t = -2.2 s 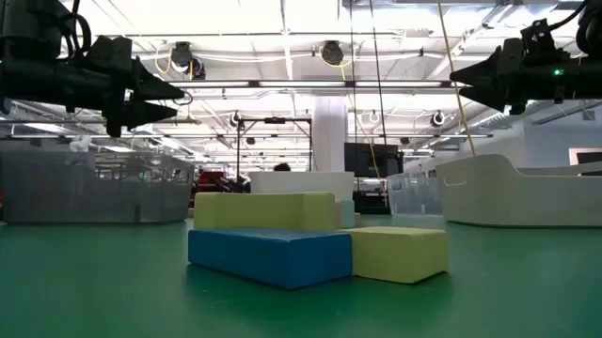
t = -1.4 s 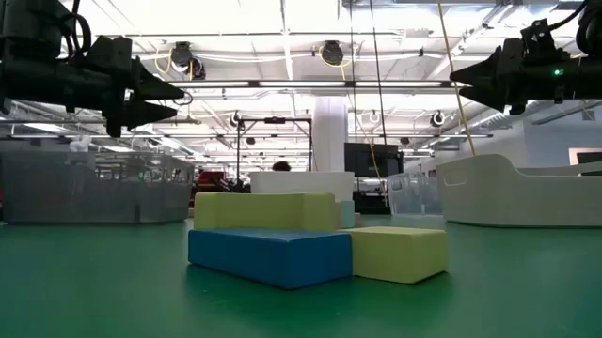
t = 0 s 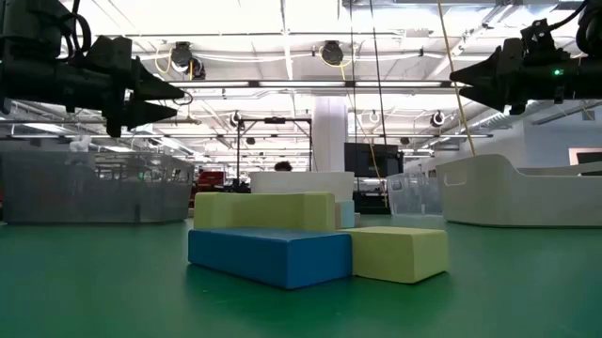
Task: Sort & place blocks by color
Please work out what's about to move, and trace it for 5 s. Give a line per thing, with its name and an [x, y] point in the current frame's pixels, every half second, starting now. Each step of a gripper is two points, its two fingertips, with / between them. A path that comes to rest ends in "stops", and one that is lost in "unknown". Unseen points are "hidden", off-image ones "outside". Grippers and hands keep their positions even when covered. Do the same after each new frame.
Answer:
robot's right gripper: [450, 81]/[459, 96] [451, 76]/[459, 95] [455, 63]/[453, 105] [448, 94]/[454, 134] [447, 89]/[450, 129] [455, 41]/[447, 86] outside/[436, 30] outside/[399, 34] outside/[516, 24] outside outside

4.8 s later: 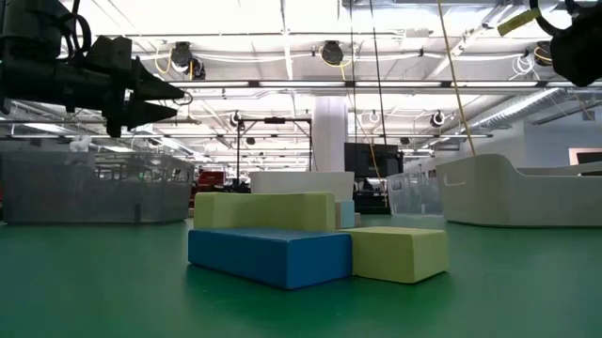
light green cylinder block: hidden hidden hidden hidden hidden [479, 97] [427, 109] [438, 137] hidden hidden hidden
robot's right gripper: outside outside outside outside outside [449, 77]/[451, 90] [415, 108]/[425, 114] [432, 145]/[443, 148] [432, 149]/[449, 152] [416, 129]/[435, 139] [392, 19]/[397, 44]

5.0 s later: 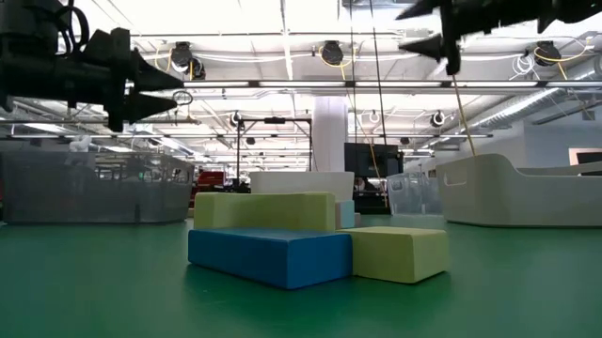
plain wooden block: [311, 216] [311, 216] [311, 216] [311, 216] [311, 216] [311, 216] [311, 216] [311, 216] [309, 216] [309, 146] [412, 77]
robot's left gripper: [178, 101]/[184, 82] [178, 63]/[175, 33] [176, 33]/outside [201, 5]/outside outside outside outside outside outside outside outside
robot's right gripper: [392, 19]/[397, 44] outside/[374, 30] outside outside [353, 12]/[353, 47] [306, 138]/[309, 146] [296, 194]/[304, 195] [299, 202]/[303, 202] [301, 228]/[305, 226] [294, 141]/[298, 148] [399, 77]/[405, 87]

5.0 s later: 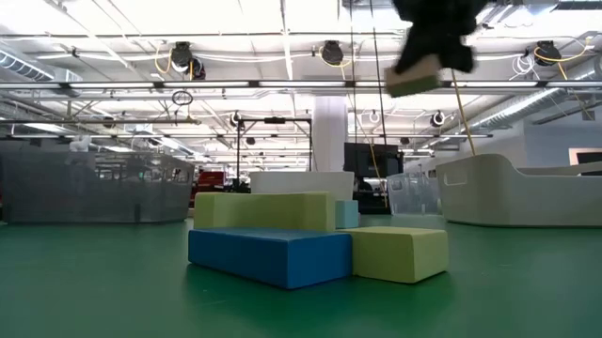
plain wooden block: [412, 77] [513, 103] hidden hidden hidden hidden hidden hidden hidden hidden hidden
robot's left gripper: outside outside [192, 101]/[204, 84] [156, 160]/[174, 160] [165, 180]/[184, 177] [161, 195]/[181, 193] [158, 193]/[178, 194] [160, 200]/[182, 199] [159, 197]/[183, 194] [149, 189]/[173, 189] [147, 203]/[172, 203]
robot's right gripper: [399, 77]/[405, 87] [499, 110]/[509, 112] [494, 108]/[523, 114] [432, 93]/[465, 109] [381, 91]/[411, 111] [364, 115]/[394, 133] [360, 112]/[389, 131] [362, 114]/[389, 131] [362, 118]/[387, 133] [367, 130]/[388, 138] [371, 134]/[388, 139]

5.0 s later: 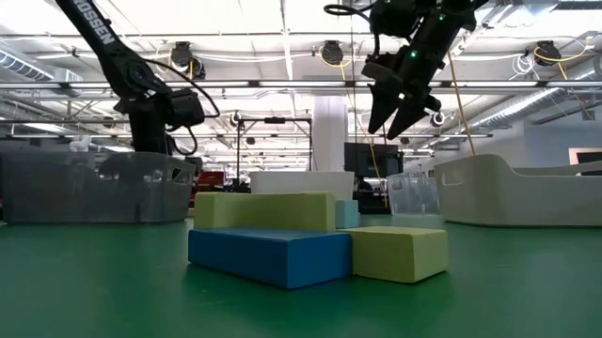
small teal block: hidden hidden hidden hidden hidden hidden hidden hidden [218, 133] [147, 141] [112, 149]
robot's left gripper: [147, 203]/[172, 203] [149, 214]/[167, 214] [162, 210]/[166, 210] [153, 198]/[175, 195] [151, 200]/[174, 196] [154, 204]/[177, 201] [158, 208]/[174, 208] [173, 198]/[190, 196] [216, 136]/[230, 129] [158, 140]/[172, 130] [106, 157]/[126, 150]
robot's right gripper: [371, 134]/[388, 139] [371, 134]/[388, 139] [370, 133]/[387, 139] [370, 133]/[387, 139] [362, 128]/[379, 134] [361, 128]/[377, 133] [362, 128]/[377, 133] [362, 128]/[377, 133] [346, 114]/[362, 122] [334, 102]/[350, 116] [343, 97]/[356, 118]

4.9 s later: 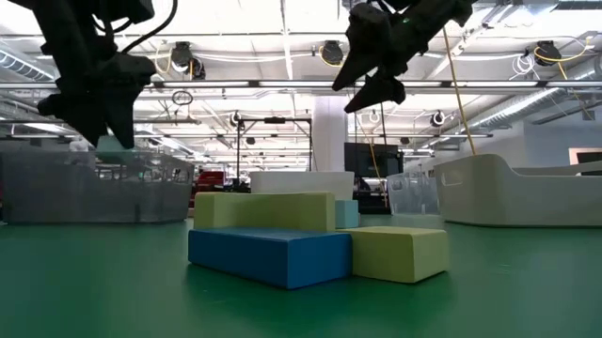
dark blue block: hidden hidden hidden hidden hidden hidden hidden hidden [405, 61] [343, 96] [334, 135]
robot's left gripper: [110, 156]/[128, 149] [100, 157]/[117, 152] [104, 157]/[122, 152] [134, 150]/[155, 139] [151, 143]/[172, 128] [151, 143]/[172, 128] [152, 142]/[173, 128] [189, 119]/[206, 98] [249, 24]/outside [244, 41]/[253, 17] [236, 67]/[248, 47]
robot's right gripper: [334, 91]/[346, 112] [419, 77]/[442, 117] outside outside outside outside outside [592, 81]/[585, 95] [359, 50]/[363, 56] [324, 95]/[329, 100] [322, 141]/[327, 145]

